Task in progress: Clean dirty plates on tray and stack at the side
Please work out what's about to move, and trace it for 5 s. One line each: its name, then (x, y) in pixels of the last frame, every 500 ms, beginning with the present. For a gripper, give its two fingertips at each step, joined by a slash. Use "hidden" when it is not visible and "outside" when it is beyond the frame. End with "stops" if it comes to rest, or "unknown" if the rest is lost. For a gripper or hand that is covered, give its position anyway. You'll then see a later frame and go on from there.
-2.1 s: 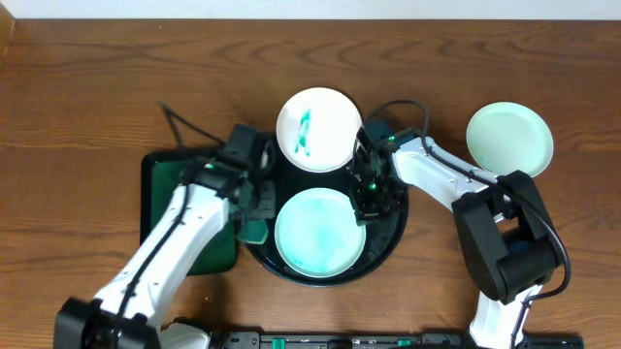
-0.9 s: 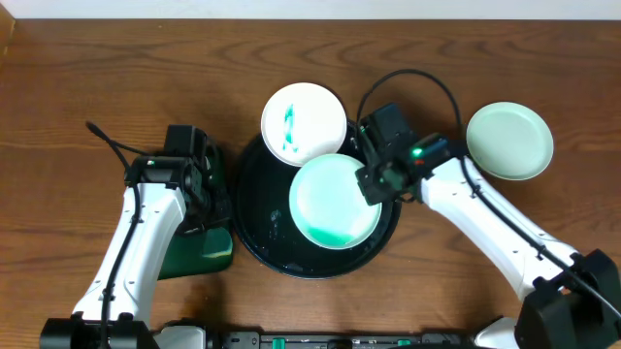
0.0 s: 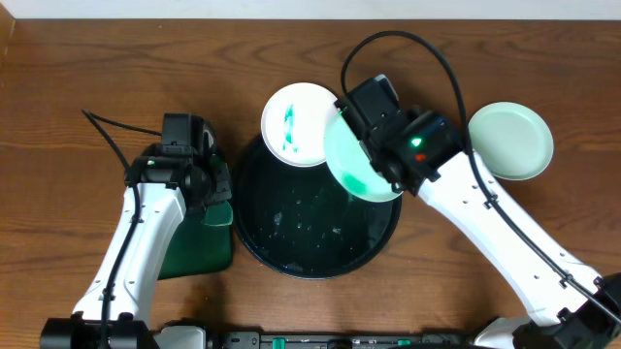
light green plate: (367, 155) hidden hidden hidden (363, 179) (431, 132) (497, 132) (512, 144) (514, 140) stops
robot's right gripper: (404, 132)/(404, 132) (369, 146)/(369, 146) (355, 152)/(355, 152) (358, 161)/(358, 161) (383, 158)/(383, 158) (480, 122)/(480, 122) (557, 145)/(557, 145) (559, 168)/(559, 168) (559, 157)/(559, 157) (542, 141)/(572, 165) (523, 106)/(562, 130)

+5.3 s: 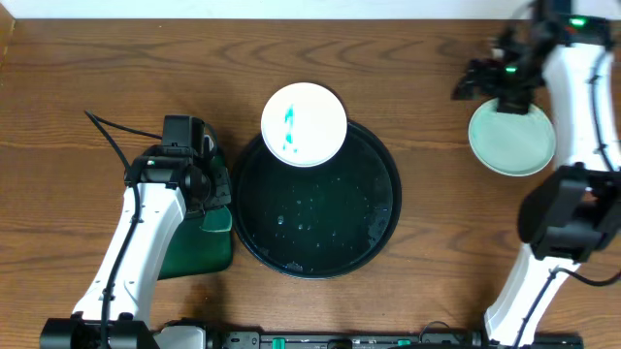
white plate: (304, 124) (304, 124) (304, 124) (291, 134) (280, 142) (276, 145) (276, 144) (304, 155) (320, 162) (320, 162) (314, 163)
robot's right gripper: (452, 96)/(489, 107) (345, 106)/(371, 102) (329, 134)/(352, 133) (328, 131)/(328, 131) (317, 135)/(330, 135) (312, 138)/(313, 138) (320, 149)/(320, 149) (346, 141)/(346, 141) (329, 160)/(361, 157) (348, 166)/(377, 169) (346, 153)/(359, 156)

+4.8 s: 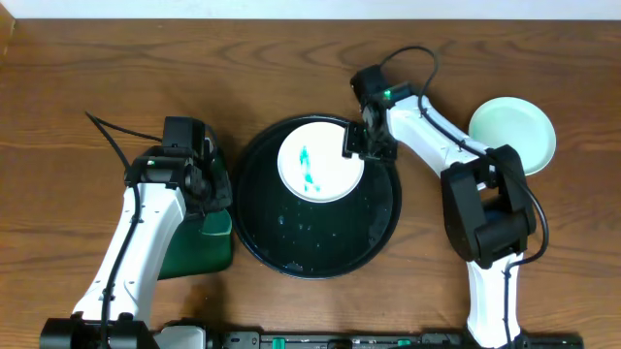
white plate: (320, 162) (305, 165) (310, 165) (314, 178) (312, 189) (306, 194) (301, 196) stops
green and yellow sponge: (216, 215) (216, 216) (198, 219) (196, 228) (216, 215) (248, 188) (277, 187) (296, 193) (303, 200) (302, 207) (301, 213)
robot's left gripper: (213, 199)/(216, 199) (213, 199)/(216, 199) (190, 203)/(193, 202) (191, 223)/(194, 222) (200, 201)/(203, 199) (252, 177)/(254, 175) (287, 182)/(289, 181) (310, 190)/(312, 189) (280, 192)/(283, 191) (261, 197)/(264, 196) (307, 212)/(310, 212)
robot's right gripper: (346, 154)/(370, 159) (344, 162)/(344, 162) (350, 173)/(350, 173) (357, 185)/(357, 185) (359, 187)/(359, 187) (345, 188)/(345, 188) (342, 189)/(342, 189) stops

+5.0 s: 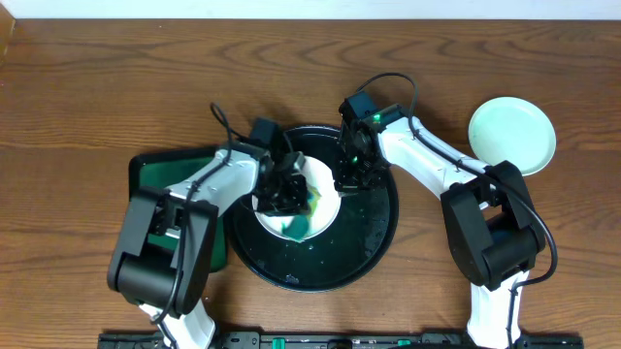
white plate: (297, 198) (296, 198) (296, 198) (297, 204) (302, 210) stops
green and yellow sponge: (301, 213) (309, 194) (278, 196) (272, 217) (314, 229) (330, 207) (299, 207) (278, 207) (296, 211) (313, 215) (299, 215)
robot's left gripper: (307, 212)/(310, 212) (305, 187)/(308, 186) (267, 192)/(270, 191) (269, 216)/(271, 216) (319, 225)/(321, 224) (330, 200)/(332, 199) (282, 193)/(285, 192) (268, 205)/(271, 204) (302, 201)/(305, 201) (322, 209)/(325, 209) (324, 229)/(326, 229)

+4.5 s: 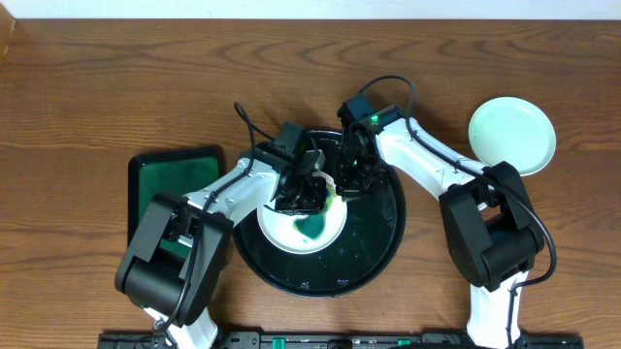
white plate: (302, 210) (302, 210) (302, 210) (302, 210) (300, 209) (299, 209) (293, 205) (286, 200) (284, 199) (310, 174) (330, 174)
green and yellow sponge: (313, 215) (299, 215) (284, 215) (266, 215) (231, 219) (196, 223) (190, 224) (190, 225) (196, 220) stops
robot's left gripper: (322, 209)/(325, 209) (324, 229)/(326, 229) (284, 221)/(286, 220) (265, 209)/(267, 208) (238, 187)/(243, 186) (187, 206)/(193, 203) (178, 213)/(184, 210) (176, 214)/(187, 208) stops
robot's right gripper: (345, 199)/(345, 199) (345, 199)/(345, 199) (345, 199)/(345, 199) (344, 198)/(344, 198) (341, 195)/(341, 195) (322, 189)/(344, 188) (317, 189)/(336, 188) (323, 190)/(323, 190) (326, 189)/(326, 189) (357, 154)/(357, 154) (361, 157)/(361, 157)

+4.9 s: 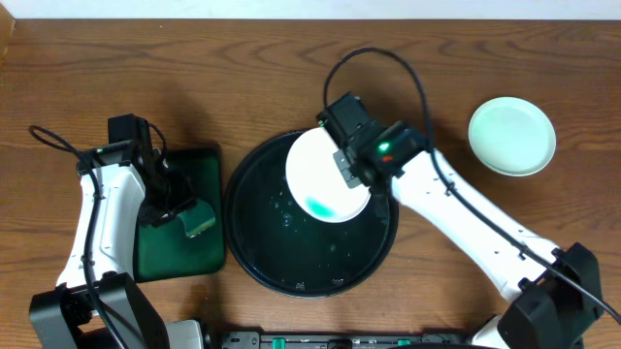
white plate: (329, 174) (334, 174) (339, 174) (338, 172) (338, 171) (336, 173) (333, 176) (331, 179) (361, 155) (455, 139) (510, 144)
robot's right gripper: (365, 155)/(365, 155) (372, 146)/(372, 146) (348, 150)/(348, 150) (342, 151)/(342, 151) (342, 150)/(342, 150) (342, 150)/(342, 150) (340, 151)/(340, 151) (337, 157)/(337, 157) (386, 150)/(386, 150) (517, 140)/(517, 140) (548, 173)/(548, 173)

